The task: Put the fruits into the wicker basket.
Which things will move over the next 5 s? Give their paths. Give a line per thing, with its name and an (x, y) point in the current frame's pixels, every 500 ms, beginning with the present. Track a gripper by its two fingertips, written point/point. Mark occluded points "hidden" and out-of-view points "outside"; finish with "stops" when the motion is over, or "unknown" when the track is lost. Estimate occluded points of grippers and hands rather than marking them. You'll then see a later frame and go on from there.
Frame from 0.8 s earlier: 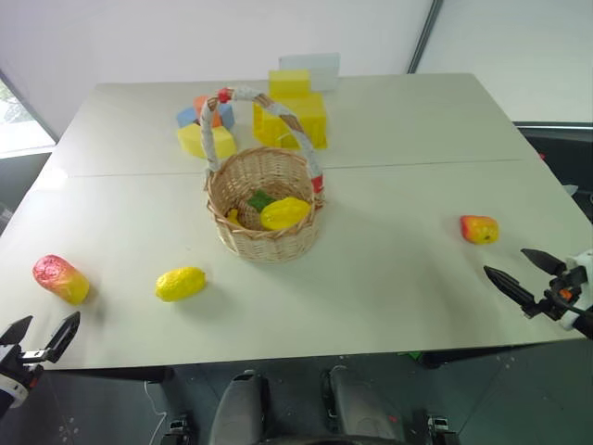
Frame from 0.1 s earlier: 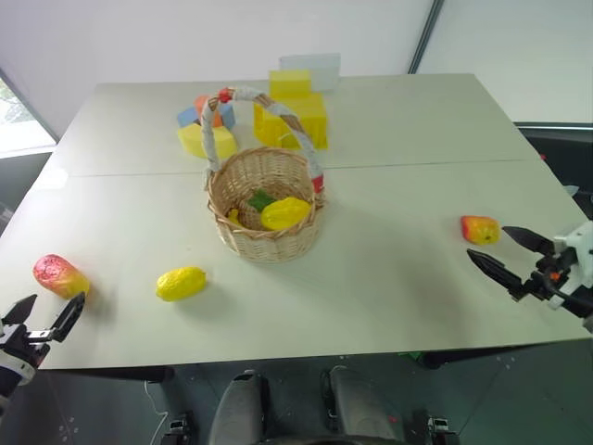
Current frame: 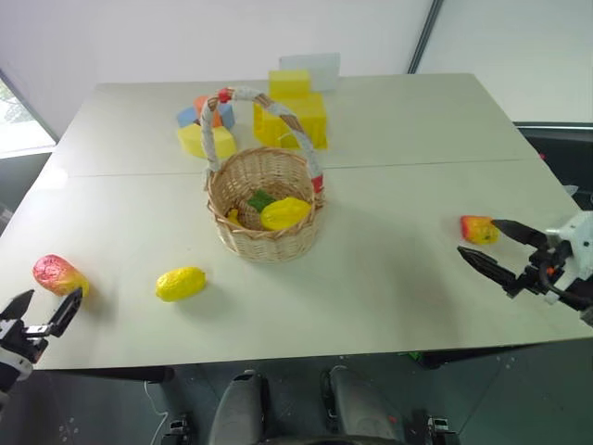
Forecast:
red and yellow mango: (61, 279) (61, 279) (62, 277) (61, 272) (96, 238) (193, 190) (253, 187) stops
yellow lemon: (181, 284) (181, 284) (181, 284) (181, 284) (181, 284) (181, 284) (181, 284) (181, 284) (187, 272) (218, 214) (244, 194)
left gripper: (34, 289)/(82, 286) (31, 266)/(79, 261) (34, 255)/(82, 250) (41, 261)/(83, 260) (77, 233)/(114, 239) (179, 179)/(212, 197) (215, 189)/(239, 221) (173, 236)/(191, 276) (188, 243)/(197, 281) (213, 190)/(229, 215) (245, 161)/(270, 185)
right gripper: (457, 247)/(491, 221) (353, 267)/(367, 220) (287, 281)/(290, 222) (281, 285)/(284, 225) (289, 270)/(295, 211) (308, 240)/(319, 184) (308, 238)/(323, 184) (302, 244)/(315, 189) (294, 248)/(307, 192) (293, 245)/(306, 189) (311, 240)/(327, 187)

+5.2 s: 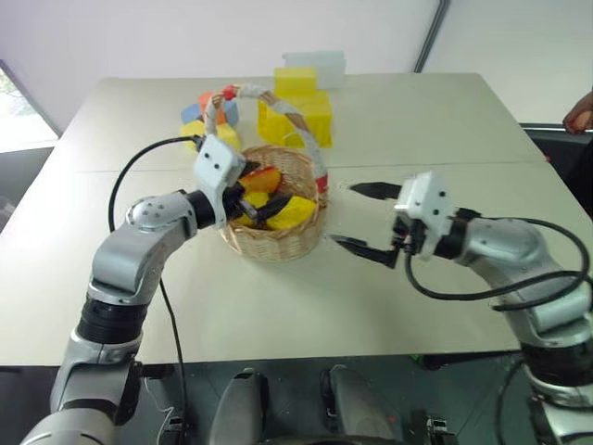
red and yellow mango: (254, 187) (252, 187) (252, 187) (252, 187) (250, 187) (249, 187) (247, 188) (275, 176) (376, 153) (469, 146) (467, 146)
yellow lemon: (251, 208) (248, 209) (247, 210) (247, 210) (249, 210) (252, 211) (252, 211) (275, 196) (363, 164) (445, 152) (442, 153)
small red and orange fruit: hidden (481, 229) (452, 225) (405, 218) (316, 214) (274, 214) (275, 217) (299, 204) (382, 175) (458, 162) (455, 163)
wicker basket: (265, 191) (265, 191) (265, 191) (265, 191) (266, 190) (267, 189) (265, 191) (294, 176) (390, 151) (472, 144) (469, 145)
yellow starfruit: (285, 213) (285, 213) (285, 213) (285, 213) (287, 211) (291, 208) (292, 208) (318, 197) (405, 176) (485, 167) (483, 168)
left gripper: (261, 164)/(293, 195) (322, 204)/(343, 252) (303, 206)/(325, 252) (249, 197)/(274, 236) (208, 203)/(236, 235) (208, 207)/(237, 239) (232, 205)/(259, 238) (245, 204)/(272, 238) (252, 203)/(279, 237) (234, 207)/(262, 236) (199, 217)/(230, 239)
right gripper: (329, 236)/(348, 187) (430, 233)/(461, 210) (431, 232)/(455, 212) (392, 235)/(411, 203) (305, 231)/(324, 189) (260, 215)/(283, 172) (293, 198)/(319, 168) (338, 172)/(355, 161) (433, 156)/(445, 150) (498, 172)/(529, 160) (485, 195)/(535, 176)

